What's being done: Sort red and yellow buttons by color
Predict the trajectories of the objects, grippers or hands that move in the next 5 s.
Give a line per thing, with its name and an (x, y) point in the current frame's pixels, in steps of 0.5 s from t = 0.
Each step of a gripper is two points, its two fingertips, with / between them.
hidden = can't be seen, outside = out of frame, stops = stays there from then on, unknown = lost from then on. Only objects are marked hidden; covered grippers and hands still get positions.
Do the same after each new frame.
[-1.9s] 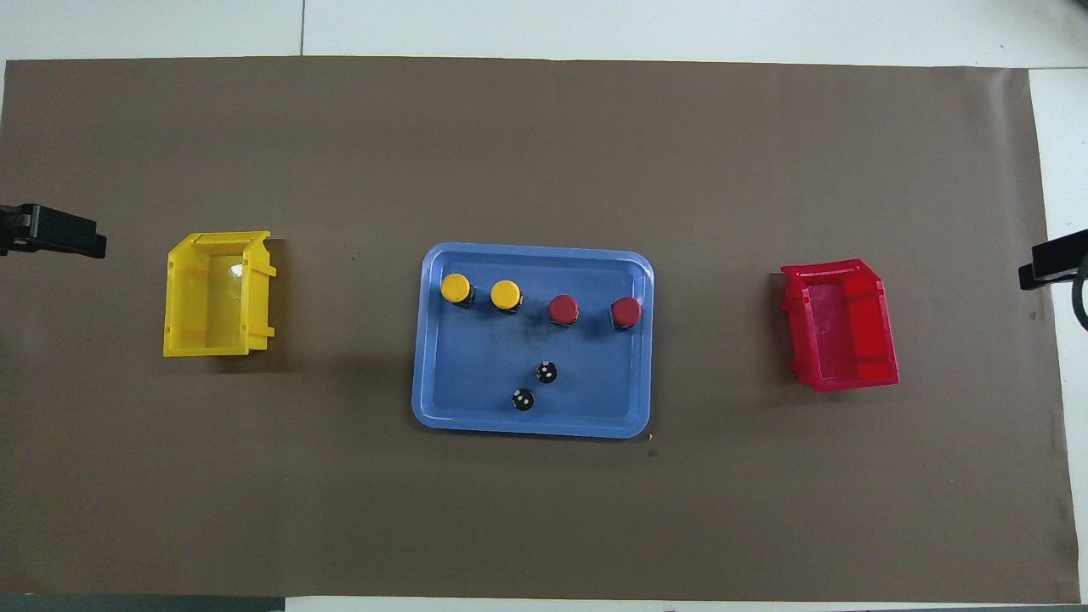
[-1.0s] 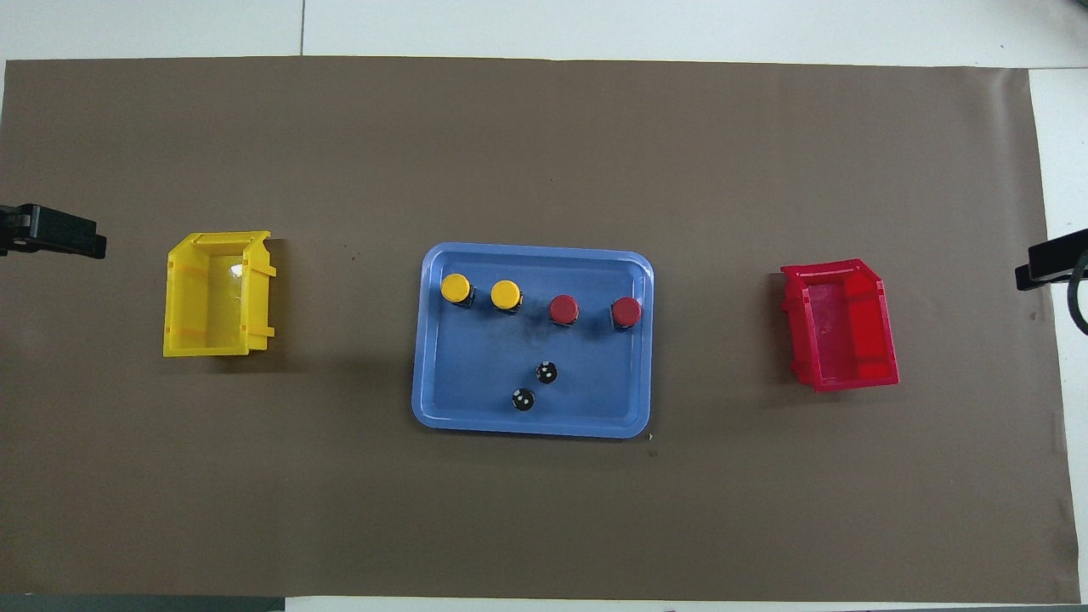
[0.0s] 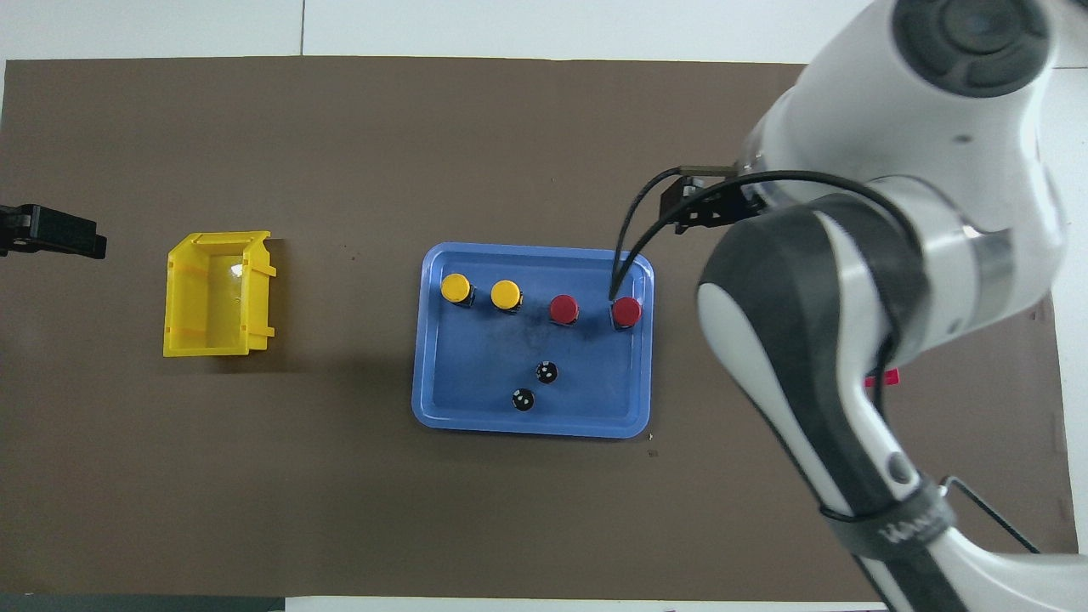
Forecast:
red button: (626, 313) (626, 313) hidden hidden hidden hidden (767, 302) (854, 323) (851, 343) (845, 352) (845, 352)
yellow button: (456, 289) (456, 289) (456, 289) (456, 289) (456, 289) (456, 289) (456, 289) (456, 289) (456, 289) (405, 285) (295, 277)
robot's left gripper: (93, 246)/(2, 244) (93, 246)/(2, 245) (93, 246)/(2, 245) (93, 246)/(2, 245) (125, 250)/(35, 245) (136, 251)/(47, 247) (381, 237)/(310, 244) (445, 250)/(392, 257) (476, 276)/(424, 283) (462, 282)/(435, 286) (353, 261)/(321, 267)
robot's right gripper: (769, 229)/(686, 223) (681, 283)/(614, 277) (663, 298)/(605, 296) (655, 306)/(605, 307) (648, 305)/(613, 306) (641, 295)/(613, 296) (793, 285)/(760, 287) (899, 314)/(868, 318) (878, 331)/(850, 334) (862, 343)/(835, 347) (865, 343)/(830, 347)

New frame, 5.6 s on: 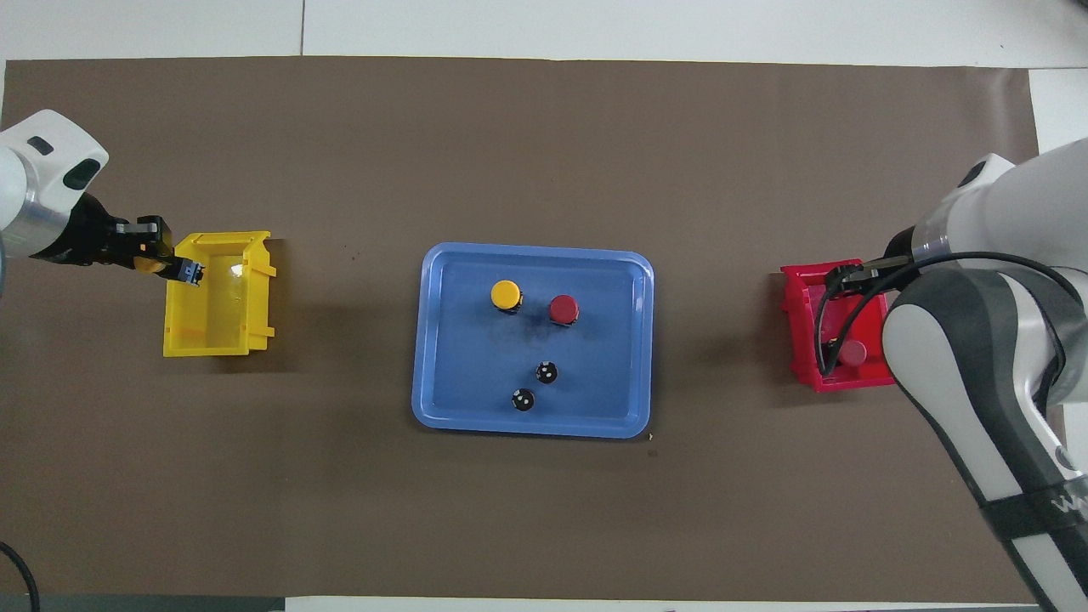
red button: (563, 311) (563, 311) (563, 311) (563, 311) hidden hidden hidden hidden (770, 265) (870, 273) (848, 291)
yellow button: (170, 267) (201, 301) (209, 315) (209, 315) (209, 315) hidden hidden hidden hidden (209, 315) (209, 315)
robot's left gripper: (166, 254)/(134, 259) (200, 290)/(171, 294) (212, 304)/(180, 309) (192, 289)/(132, 297) (253, 257)/(180, 265) (368, 260)/(297, 264) (414, 255)/(345, 259) (470, 264)/(405, 265) (526, 281)/(464, 283) (523, 287)/(480, 291) (512, 295)/(484, 298)
robot's right gripper: (872, 282)/(830, 288) (660, 250)/(596, 248) (599, 266)/(544, 264) (593, 284)/(540, 282) (592, 295)/(542, 293) (586, 299)/(550, 298) (582, 299)/(555, 298) (626, 272)/(597, 271) (820, 242)/(787, 245) (891, 248)/(860, 254) (871, 272)/(843, 279)

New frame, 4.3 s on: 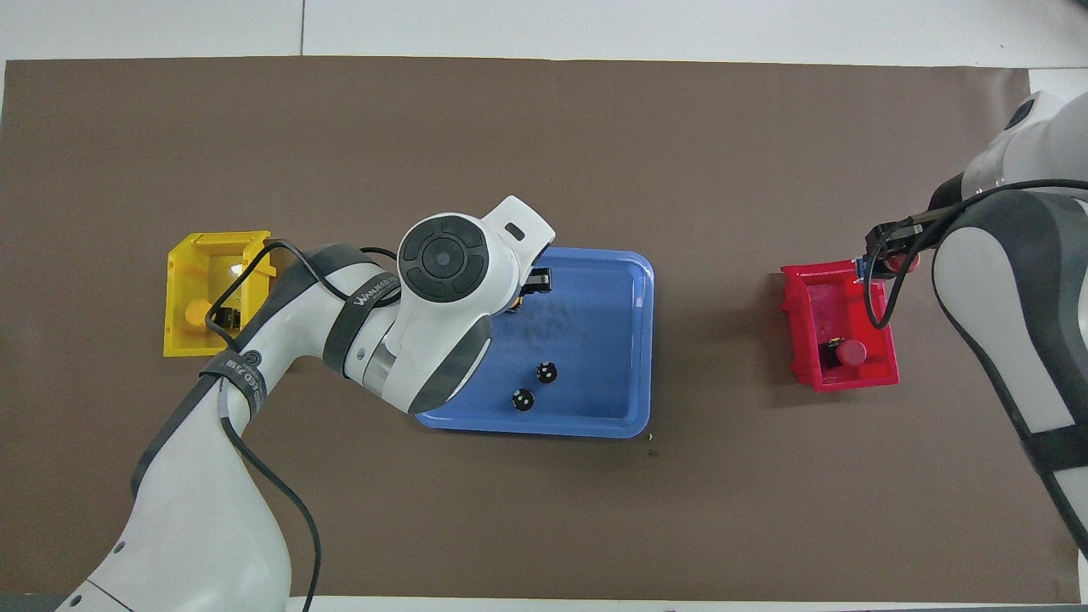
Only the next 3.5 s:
red button: (879, 267) (851, 286) (841, 301) (833, 311) stops
yellow button: (505, 296) hidden (297, 245) (211, 238) (198, 249) (200, 261) (212, 268) (214, 269)
robot's left gripper: (527, 282)/(476, 285) (517, 300)/(490, 302) (393, 258)/(363, 264) (202, 226)/(171, 231) (191, 238)/(161, 241) (201, 255)/(172, 256) (219, 261)/(187, 263) (209, 251)/(151, 254)
robot's right gripper: (905, 244)/(874, 250) (873, 267)/(844, 274) (860, 286)/(833, 293) (852, 296)/(825, 303) (875, 282)/(830, 294) (965, 259)/(886, 270) outside/(1005, 281) outside/(1023, 282)

